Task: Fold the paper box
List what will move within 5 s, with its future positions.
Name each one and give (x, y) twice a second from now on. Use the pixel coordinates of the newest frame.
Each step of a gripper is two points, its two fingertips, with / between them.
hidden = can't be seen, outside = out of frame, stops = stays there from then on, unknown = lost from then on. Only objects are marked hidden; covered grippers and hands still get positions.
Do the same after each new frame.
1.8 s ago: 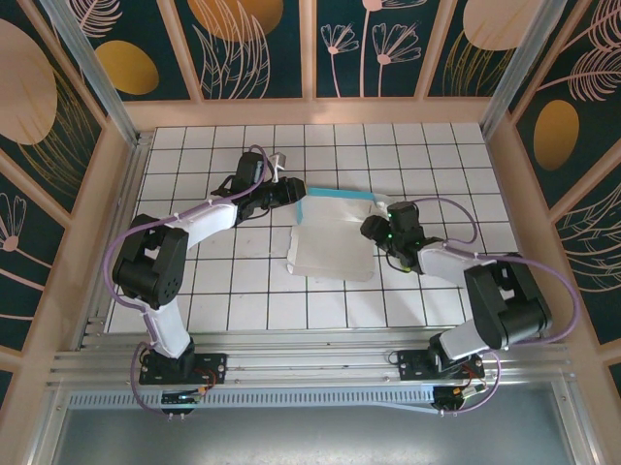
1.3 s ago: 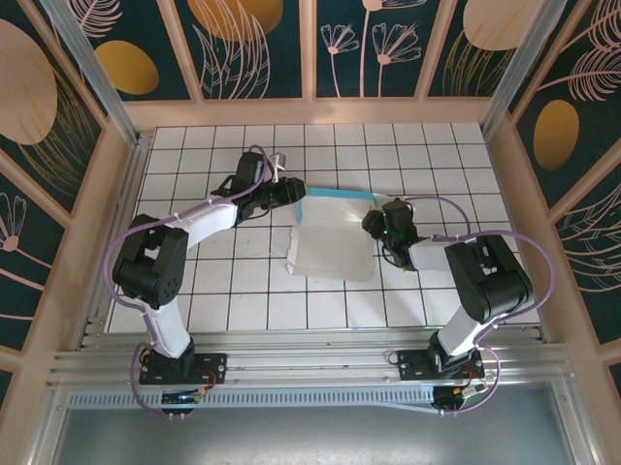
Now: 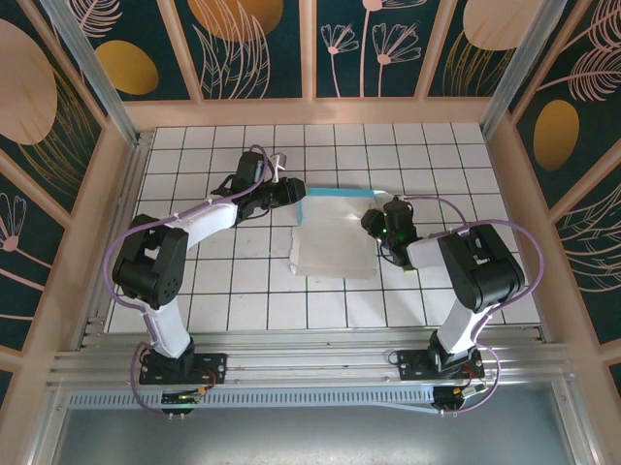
robot's right gripper: (368, 217)/(377, 223) (358, 215)/(367, 220) (363, 203)/(381, 210) (379, 202)/(401, 200) (377, 201)/(395, 203) (378, 207)/(385, 209) (375, 212)/(378, 213) (368, 216)/(371, 217) (362, 217)/(371, 219) (365, 217)/(382, 221) (387, 195)/(410, 191)

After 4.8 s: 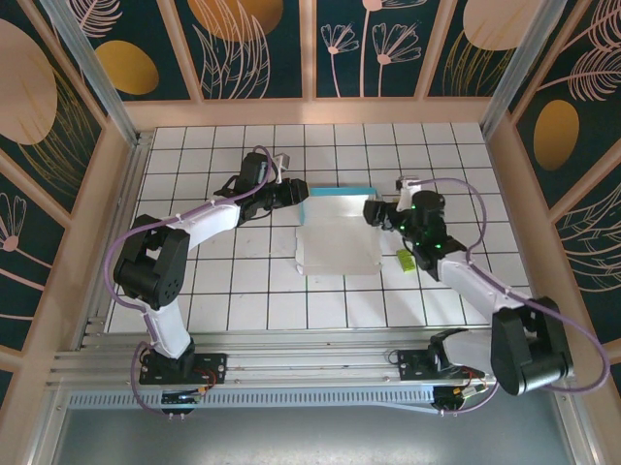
blue and white paper box: (339, 231) (339, 231) (339, 232) (341, 231) (344, 227) (347, 225) (349, 224) (349, 227) stops
robot's right gripper: (368, 203)/(393, 202) (391, 200)/(410, 192) (376, 211)/(387, 201) (368, 212)/(376, 205) (367, 198)/(372, 195) (368, 196)/(369, 195) (368, 197)/(369, 197) (363, 199)/(373, 194) (356, 206)/(379, 192) (398, 193)/(415, 186) (393, 204)/(406, 196)

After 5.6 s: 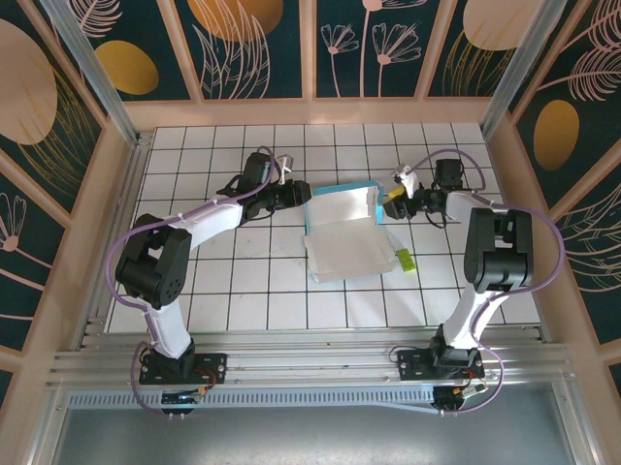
blue and white paper box: (348, 231) (349, 228) (351, 223) (353, 215) (355, 207) (354, 203) (354, 203) (353, 208) (352, 212) (360, 222) (360, 237)
robot's left gripper: (302, 195)/(310, 193) (303, 194)/(310, 192) (301, 195)/(309, 194) (301, 195)/(310, 194) (302, 196)/(310, 194) (302, 196)/(310, 195) (301, 196)/(309, 194) (301, 196)/(309, 194) (290, 193)/(304, 191) (271, 179)/(288, 179) (266, 185)/(283, 184)
robot's right gripper: (381, 205)/(389, 196) (373, 202)/(377, 197) (369, 195)/(372, 192) (364, 194)/(369, 192) (363, 193)/(363, 193) (360, 192)/(362, 191) (356, 187)/(357, 186) (355, 183)/(356, 183) (358, 184)/(358, 183) (355, 179)/(356, 179) (334, 215)/(334, 214)

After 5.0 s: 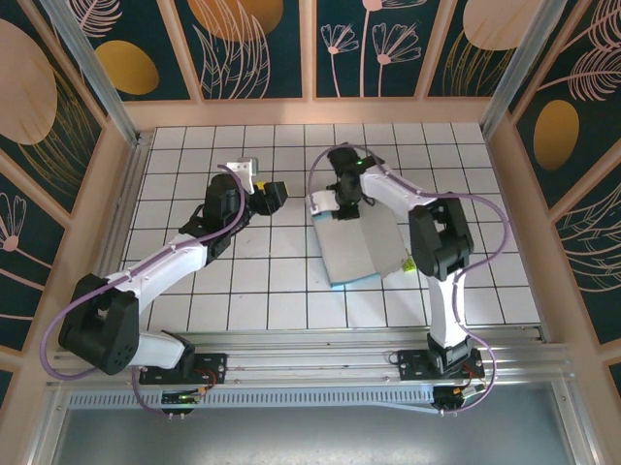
blue and white paper box: (360, 237) (357, 242) (357, 244) (358, 244) (356, 240) (351, 231) (346, 222) (341, 218) stops
robot's left gripper: (266, 184)/(283, 184) (265, 188)/(282, 188) (266, 190)/(283, 189) (267, 190)/(285, 189) (267, 188)/(285, 188) (267, 188)/(285, 187) (239, 190)/(259, 187) (238, 189)/(259, 189) (260, 178)/(281, 185) (260, 189)/(284, 200) (257, 187)/(282, 199)
robot's right gripper: (334, 214)/(334, 213) (332, 231)/(330, 225) (333, 232)/(331, 223) (334, 229)/(332, 222) (335, 228)/(334, 225) (334, 228)/(334, 227) (318, 218)/(314, 212) (316, 208)/(315, 195) (395, 206)/(417, 213) (396, 249)/(423, 263) (396, 257)/(419, 265)

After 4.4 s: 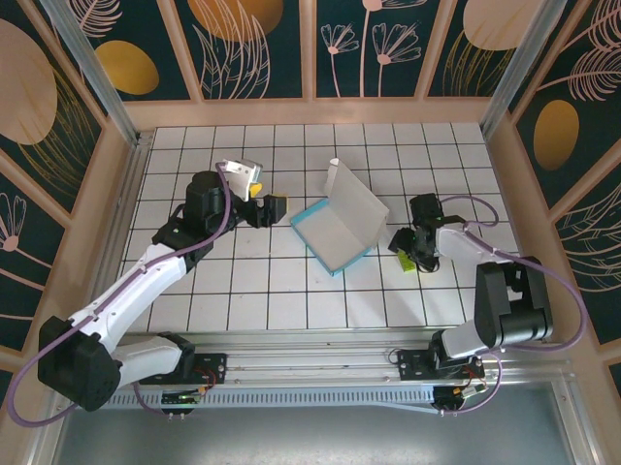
blue and white paper box: (341, 218) (341, 218) (341, 218) (341, 218) (341, 218) (341, 218) (341, 218) (341, 218) (328, 219) (320, 214) (318, 207)
green toy brick: (406, 260) (405, 260) (404, 260) hidden hidden (330, 241) (330, 241) (330, 241) (325, 241) (321, 237) (320, 230)
robot's left gripper: (262, 186)/(286, 197) (257, 187)/(282, 199) (255, 187)/(281, 198) (247, 185)/(275, 194) (239, 187)/(268, 197) (242, 188)/(270, 198) (241, 192)/(270, 200) (272, 202)/(294, 218) (274, 208)/(296, 226) (256, 200)/(285, 212) (241, 197)/(274, 201)
robot's right gripper: (397, 249)/(419, 262) (394, 255)/(420, 266) (399, 260)/(410, 264) (394, 188)/(403, 192) (315, 214)/(323, 211) (325, 244)/(338, 236) (334, 223)/(355, 227) (338, 255)/(353, 269) (347, 261)/(351, 264) (350, 232)/(352, 233) (344, 224)/(355, 224)

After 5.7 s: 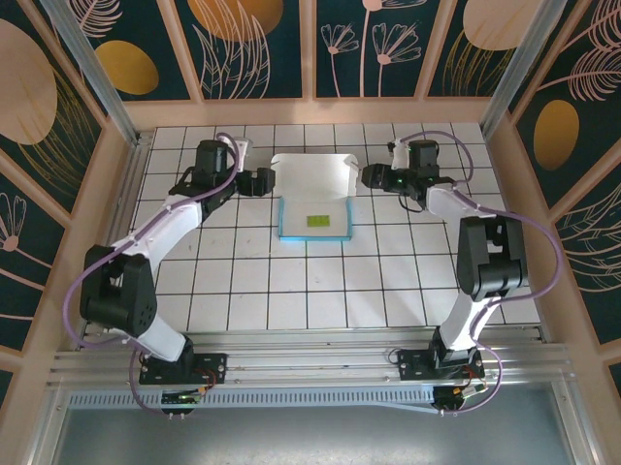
robot's left gripper: (241, 171)/(270, 175) (256, 172)/(279, 177) (262, 170)/(278, 173) (272, 175)/(280, 176) (269, 176)/(278, 177) (271, 177)/(278, 177) (273, 188)/(280, 187) (273, 192)/(280, 191) (265, 189)/(280, 188) (264, 186)/(276, 185) (267, 183)/(275, 181)
robot's right gripper: (363, 175)/(379, 177) (352, 178)/(362, 178) (350, 174)/(357, 175) (346, 175)/(351, 175) (347, 175)/(352, 176) (343, 176)/(347, 176) (341, 179)/(345, 179) (338, 195)/(342, 195) (341, 181)/(361, 177) (338, 176)/(348, 174) (339, 175)/(345, 174)

